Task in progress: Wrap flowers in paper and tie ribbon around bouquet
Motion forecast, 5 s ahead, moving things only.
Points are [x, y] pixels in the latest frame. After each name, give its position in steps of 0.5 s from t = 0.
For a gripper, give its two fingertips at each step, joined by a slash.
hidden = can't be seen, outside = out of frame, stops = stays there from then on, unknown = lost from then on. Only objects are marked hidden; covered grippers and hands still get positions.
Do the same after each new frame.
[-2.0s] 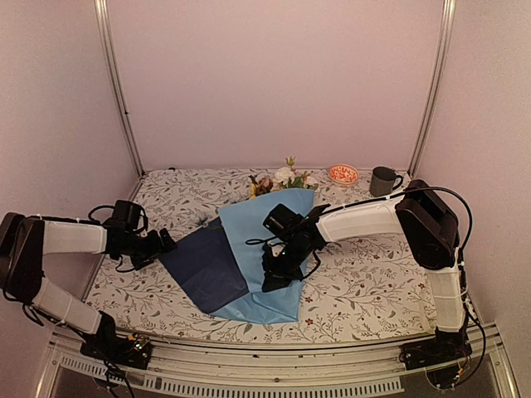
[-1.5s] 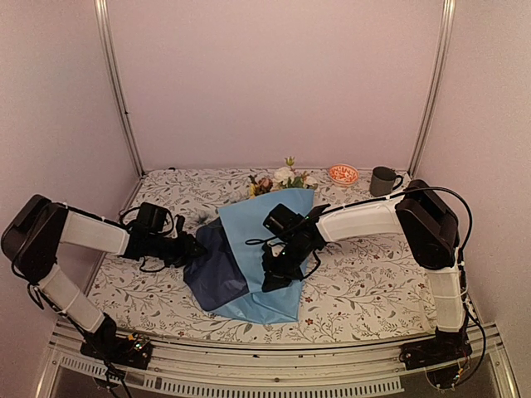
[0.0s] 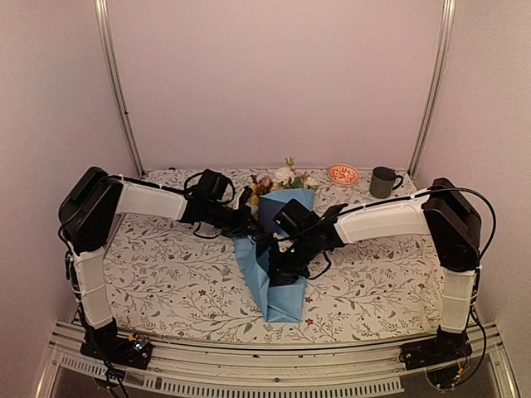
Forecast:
robot's left gripper: [262, 231]/[262, 231] [262, 235]/[263, 235] [286, 222]/[286, 222] [298, 232]/[298, 232] [297, 235]/[297, 235] [296, 236]/[296, 236] [290, 226]/[301, 226] [262, 193]/[273, 198] [284, 264]/[291, 276] [291, 274]/[296, 289] [295, 277]/[299, 292]
robot's right gripper: [266, 283]/[269, 284] [298, 253]/[307, 258] [296, 254]/[303, 258] [294, 252]/[301, 256] [297, 235]/[312, 242] [292, 253]/[307, 257] [303, 263]/[303, 263] [308, 269]/[308, 269] [306, 273]/[307, 274] [312, 260]/[318, 266] [314, 237]/[314, 237]

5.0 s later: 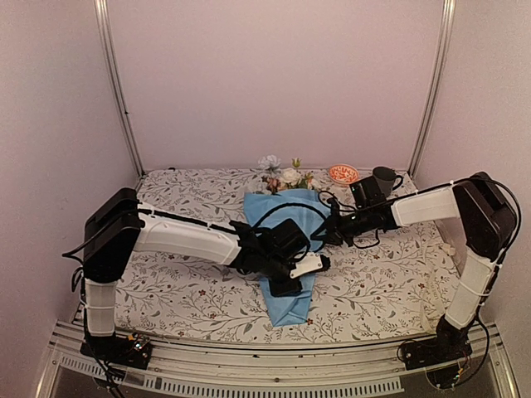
cream printed ribbon: [433, 275] [433, 275] [433, 275] [433, 275] [433, 275] [433, 275] [433, 275] [430, 242] [404, 207] [396, 195] [380, 243]
robot's left gripper: [295, 277]/[298, 292] [300, 281]/[304, 300] [312, 280]/[316, 299] [293, 286]/[297, 297] [292, 288]/[296, 302] [296, 292]/[298, 306] stops
robot's right gripper: [313, 237]/[313, 238] [316, 241]/[316, 241] [314, 241]/[314, 241] [312, 242]/[313, 242] [324, 227]/[333, 232] [419, 230]/[432, 238] [423, 248]/[428, 250] [423, 158]/[423, 158] [394, 186]/[394, 186] [422, 94]/[422, 94] [383, 157]/[383, 157]

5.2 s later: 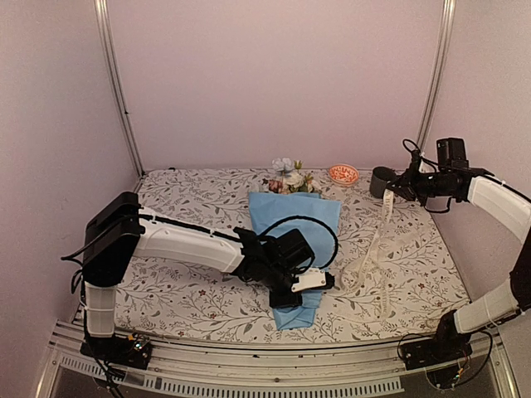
cream printed ribbon: [373, 265] [377, 270] [375, 274] [367, 278] [360, 281] [357, 280] stops
robot's left gripper: [298, 292]/[299, 306] [298, 292]/[299, 306] [298, 292]/[299, 306] [298, 292]/[299, 306] [298, 292]/[299, 306] [296, 288]/[298, 303] [297, 289]/[299, 303] [298, 289]/[299, 303] [312, 286]/[315, 306] [327, 303]/[334, 324] [316, 317]/[316, 317]
robot's right gripper: [389, 186]/[389, 186] [390, 206]/[417, 215] [370, 295]/[402, 295] [373, 312]/[382, 313] [325, 321]/[340, 322] [335, 249]/[362, 259] [311, 241]/[331, 250] [306, 246]/[313, 252] [307, 248]/[307, 248] stops

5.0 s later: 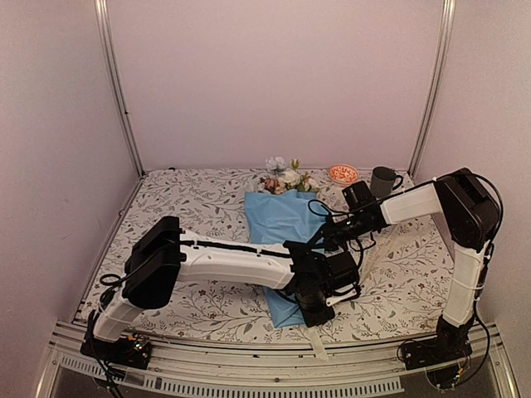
blue wrapping paper: [290, 250] [287, 244] [284, 238] [284, 237] [287, 240] [292, 243] [295, 243] [297, 243] [298, 243] [297, 231] [297, 225]
bunch of artificial flowers: [289, 220] [286, 216] [283, 211] [283, 211] [286, 212] [291, 215] [292, 214] [293, 212] [292, 211] [291, 203] [292, 201]
cream printed ribbon: [356, 280] [345, 284] [334, 288] [315, 284] [297, 280] [289, 277] [294, 278] [294, 278] [294, 278] [290, 275] [280, 266]
robot's left gripper: [317, 316]/[318, 317] [273, 345]/[274, 346] [228, 326]/[228, 326] [209, 275]/[209, 276] [185, 215]/[185, 215] [215, 195]/[215, 195] [283, 225]/[283, 225] [280, 230]/[280, 230] [279, 231]/[279, 231] [273, 226]/[273, 226] [196, 173]/[196, 173]
robot's right gripper: [307, 247]/[307, 247] [303, 232]/[304, 233] [302, 224]/[302, 224] [303, 220]/[303, 220] [307, 231]/[307, 231] [309, 238]/[318, 243] [312, 225]/[331, 232] [309, 209]/[322, 220] [303, 213]/[307, 225] [304, 215]/[304, 215] [307, 198]/[307, 198]

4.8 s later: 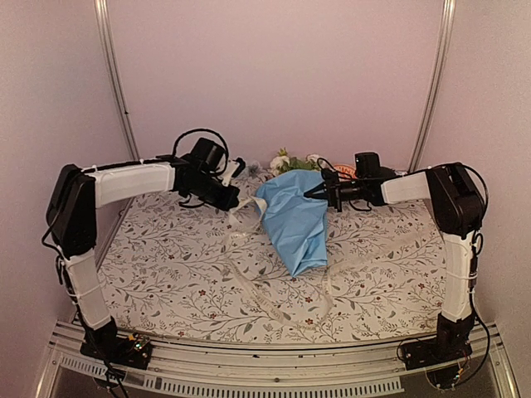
blue wrapping paper: [295, 217] [299, 234] [298, 245] [298, 262] stops
bunch of artificial flowers: [290, 195] [293, 206] [292, 215] [293, 228] stops
cream printed ribbon: [285, 273] [272, 256] [253, 232] [283, 245] [289, 248] [290, 248] [290, 248] [290, 248] [290, 248] [290, 248] [292, 244]
robot's left gripper: [236, 204]/[236, 204] [184, 123]/[184, 123] [174, 82]/[174, 82] [306, 222]/[306, 222] [307, 233]/[307, 233] [306, 238]/[306, 238] stops
robot's right gripper: [305, 196]/[305, 196] [310, 212]/[310, 212] [311, 225]/[311, 225] [309, 242]/[309, 243] [320, 228]/[329, 240] [403, 211]/[424, 228] [408, 228]/[424, 238] [412, 234]/[412, 234] [392, 230]/[413, 236] [389, 242]/[405, 246] [405, 240]/[405, 240]

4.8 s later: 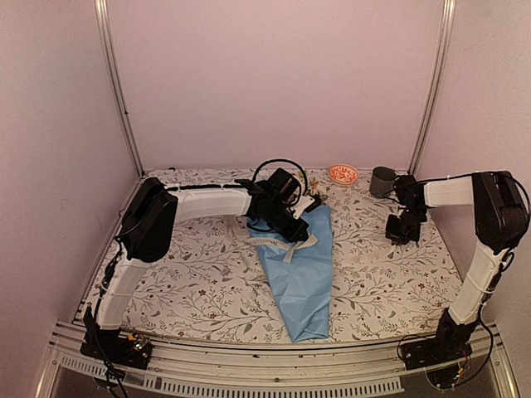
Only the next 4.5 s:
cream printed ribbon: [290, 248] [295, 237] [297, 231] [292, 238] [286, 245] [294, 258] [287, 252] [283, 252] [282, 255] [281, 260]
robot's left gripper: [306, 239]/[306, 239] [305, 239]/[305, 239] [304, 238]/[304, 239] [301, 240]/[301, 240] [270, 214]/[270, 214] [314, 240]/[314, 241] [310, 200]/[310, 200] [279, 175]/[293, 193] [262, 169]/[272, 185] [293, 247]/[292, 273]
robot's right gripper: [396, 243]/[396, 243] [438, 163]/[438, 163] [294, 150]/[294, 150] [281, 227]/[281, 227] [298, 236]/[298, 236] [290, 217]/[290, 217] [291, 222]/[291, 222] [292, 227]/[292, 227] stops

